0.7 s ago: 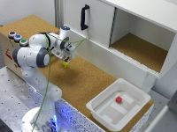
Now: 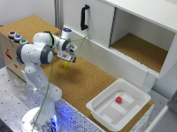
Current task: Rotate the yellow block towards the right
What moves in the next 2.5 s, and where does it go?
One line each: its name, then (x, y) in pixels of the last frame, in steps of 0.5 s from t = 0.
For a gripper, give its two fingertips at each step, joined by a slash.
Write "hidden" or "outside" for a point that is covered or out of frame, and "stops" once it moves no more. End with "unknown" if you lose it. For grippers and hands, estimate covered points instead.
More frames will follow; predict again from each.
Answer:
gripper: (71, 60)/(63, 57) (72, 57)/(63, 58) (70, 57)/(62, 60) (70, 59)/(63, 62) (70, 60)/(63, 63) (69, 61)/(66, 62)

